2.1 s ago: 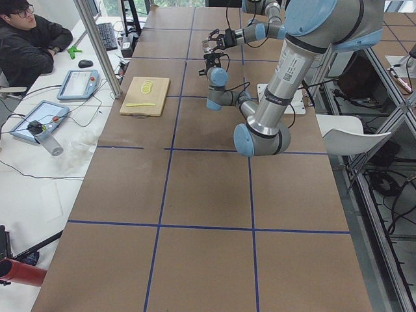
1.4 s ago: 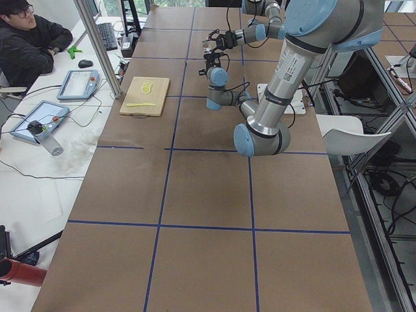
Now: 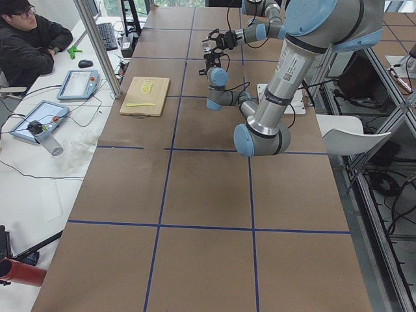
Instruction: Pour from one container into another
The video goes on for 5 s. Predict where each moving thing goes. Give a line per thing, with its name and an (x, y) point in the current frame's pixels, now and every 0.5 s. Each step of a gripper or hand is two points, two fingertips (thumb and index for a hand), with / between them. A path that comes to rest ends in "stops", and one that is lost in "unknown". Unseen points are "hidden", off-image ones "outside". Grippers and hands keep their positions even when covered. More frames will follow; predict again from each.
steel jigger: (210, 59) (210, 59) (210, 59) (210, 59) (210, 59) (210, 59) (210, 59) (210, 59) (208, 58) (204, 59) (195, 67)
robot's left gripper: (207, 71)/(210, 70) (207, 71)/(210, 70) (207, 71)/(210, 70) (207, 71)/(210, 70) (207, 70)/(210, 70) (207, 70)/(210, 70) (207, 71)/(210, 70) (207, 71)/(210, 71) (207, 71)/(210, 70) (201, 67)/(204, 67) (192, 71)/(195, 70)

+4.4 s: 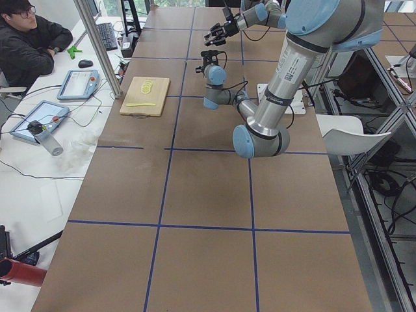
steel jigger: (206, 57) (197, 65) (189, 72) (180, 80) (171, 94) (171, 105) (178, 113) (183, 119) (183, 121) (183, 122) (183, 125)
human hand on the right: (55, 49)/(53, 51) (55, 49)/(53, 51) (55, 49)/(53, 51) (55, 49)/(53, 51) (43, 34)/(41, 30) (37, 26)/(36, 19) (38, 27)/(37, 20) (38, 26)/(36, 20) (38, 23)/(36, 17) (38, 20)/(35, 14) (39, 20)/(35, 13)
robot's left gripper: (204, 68)/(207, 68) (194, 69)/(197, 69) (185, 78)/(189, 78) (181, 88)/(185, 86) (169, 100)/(172, 97) (168, 110)/(170, 106) (174, 118)/(175, 115) (177, 123)/(178, 120) (179, 124)/(179, 120) (179, 125)/(179, 122) (178, 129)/(179, 125)

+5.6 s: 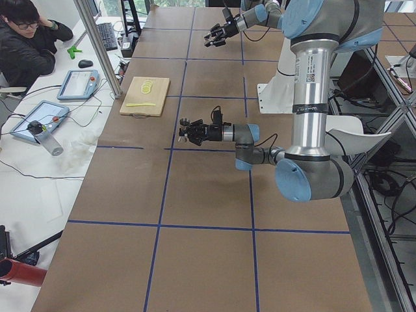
steel jigger: (184, 130) (186, 132) (189, 134) (191, 135) (193, 136) (195, 136) (196, 137) (198, 139) (199, 142) (200, 145) (202, 146)
human hand on the right: (39, 21)/(36, 16) (39, 23)/(36, 17) (38, 24)/(36, 18) (41, 22)/(39, 16) (47, 18)/(46, 11) (54, 13)/(52, 7) (53, 11)/(52, 6) (52, 19)/(52, 16) (51, 34)/(53, 34) (50, 49)/(54, 52) (49, 50)/(53, 53)
robot's left gripper: (179, 134)/(180, 130) (182, 136)/(182, 133) (184, 138)/(185, 135) (186, 138)/(186, 135) (187, 139)/(187, 136) (191, 140)/(192, 137) (193, 140)/(194, 137) (194, 142)/(195, 139) (195, 145)/(196, 142) (197, 147)/(198, 144) (200, 148)/(201, 145)

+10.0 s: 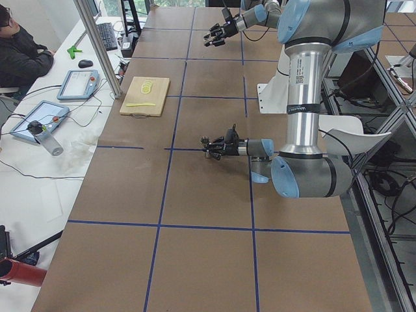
human hand on the left: outside (46, 58)/(50, 62) (43, 63)/(47, 66) (40, 68)/(44, 71) (36, 74)/(40, 76) stops
human hand on the right: (51, 52)/(54, 54) (55, 48)/(60, 46) outside outside outside outside outside outside outside outside outside

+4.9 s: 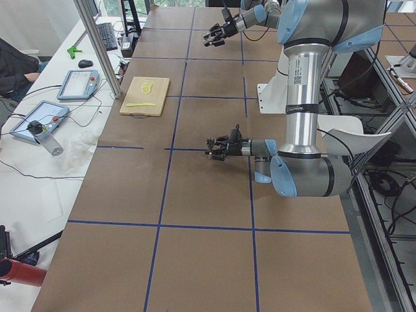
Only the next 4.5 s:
robot's left gripper: (205, 152)/(207, 145) (206, 154)/(210, 141) (205, 151)/(209, 137) (205, 148)/(208, 133) (204, 145)/(208, 130) (204, 135)/(211, 122) (198, 133)/(208, 122) (185, 149)/(198, 142) (167, 169)/(182, 163) (140, 192)/(157, 185)

